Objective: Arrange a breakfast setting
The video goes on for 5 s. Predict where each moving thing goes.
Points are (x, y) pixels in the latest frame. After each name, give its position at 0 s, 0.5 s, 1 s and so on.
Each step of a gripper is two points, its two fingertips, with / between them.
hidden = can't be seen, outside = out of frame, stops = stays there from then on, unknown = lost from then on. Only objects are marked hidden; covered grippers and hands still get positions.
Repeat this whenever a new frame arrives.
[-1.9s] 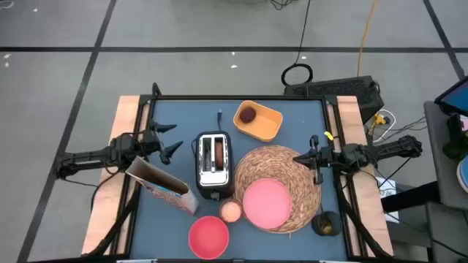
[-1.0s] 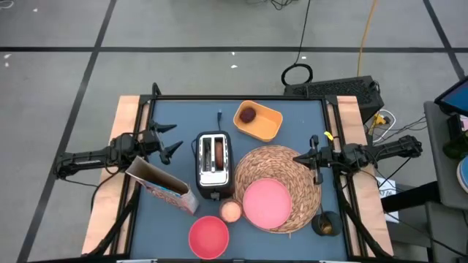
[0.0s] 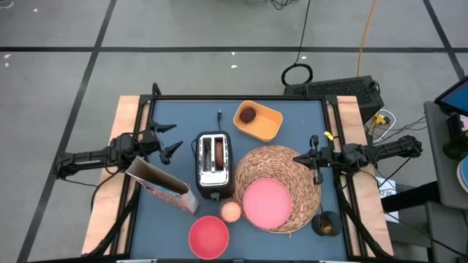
robot's left gripper: (178, 126)/(184, 142) (170, 117)/(178, 133) (154, 106)/(163, 123) (128, 100)/(135, 118) (119, 135)/(112, 152) (122, 148)/(118, 164) (126, 157)/(124, 175) (132, 160)/(130, 179) (142, 163)/(139, 180) stops

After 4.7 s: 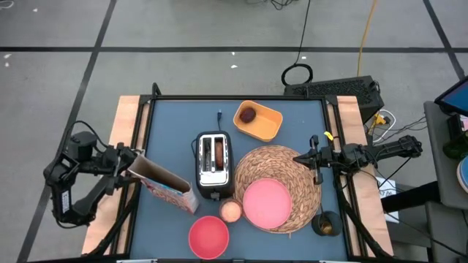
Cheerios cereal box: (165, 184) (166, 183) (166, 182) (167, 181) (169, 183) (170, 185) (171, 182) (173, 174) (170, 160) (174, 125) (183, 100)
robot's left gripper: (144, 162)/(141, 179) (145, 162)/(142, 179) (145, 163)/(143, 177) (145, 159)/(144, 174) (147, 158)/(145, 175) (148, 162)/(146, 173) (147, 159)/(146, 160) (140, 151)/(140, 151) (128, 141)/(128, 141) (134, 107)/(134, 107) (145, 82)/(145, 82)

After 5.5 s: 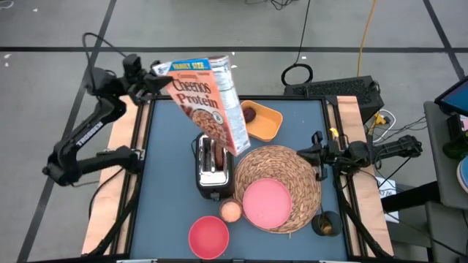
Cheerios cereal box: (209, 101) (238, 100) (257, 98) (273, 96) (275, 99) (272, 96) (274, 99) (276, 101) (278, 103) (276, 105) (271, 108)
robot's left gripper: (174, 78)/(174, 78) (203, 74)/(203, 74) (229, 70)/(229, 70) (234, 76)/(234, 76) (234, 79)/(234, 79) (233, 79)/(233, 79) (235, 84)/(235, 84) (235, 86)/(235, 86) (237, 93)/(237, 93) (238, 100)/(238, 101) (237, 101)/(234, 109)
robot's right gripper: (297, 152)/(297, 151) (306, 138)/(308, 126) (300, 142)/(304, 127) (288, 144)/(295, 127) (271, 141)/(279, 124) (265, 131)/(275, 116) (266, 128)/(277, 113) (265, 133)/(275, 116) (271, 131)/(278, 114) (271, 131)/(275, 120) (269, 134)/(273, 123)

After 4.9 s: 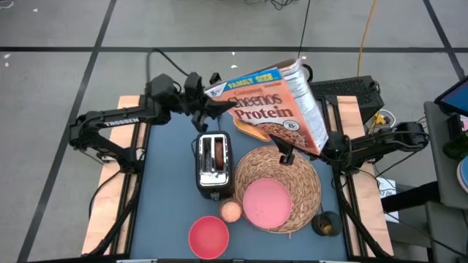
Cheerios cereal box: (273, 107) (260, 114) (256, 130) (260, 174) (263, 186) (262, 192) (254, 193) (250, 193) stops
robot's left gripper: (239, 99)/(237, 105) (220, 117)/(217, 126) (190, 141)/(189, 147) (186, 153)/(188, 160) (188, 172)/(190, 179) (187, 175)/(189, 182) (187, 175)/(189, 183) (190, 200)/(191, 208) (198, 205)/(198, 215) (202, 200)/(201, 211) (207, 193)/(206, 204)
robot's right gripper: (269, 133)/(273, 122) (271, 137)/(274, 126) (274, 153)/(274, 142) (282, 178)/(276, 168) (285, 183)/(278, 174) (284, 183)/(277, 173) (278, 185)/(271, 175) stops

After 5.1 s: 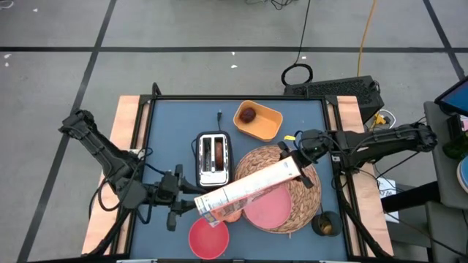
Cheerios cereal box: (247, 191) (244, 193) (238, 197) (233, 200) (233, 203) (233, 205) stops
robot's left gripper: (208, 193)/(207, 203) (205, 202)/(205, 202) (197, 215)/(197, 215) (193, 220)/(193, 220) (194, 222)/(194, 222) (196, 227)/(196, 227) stops

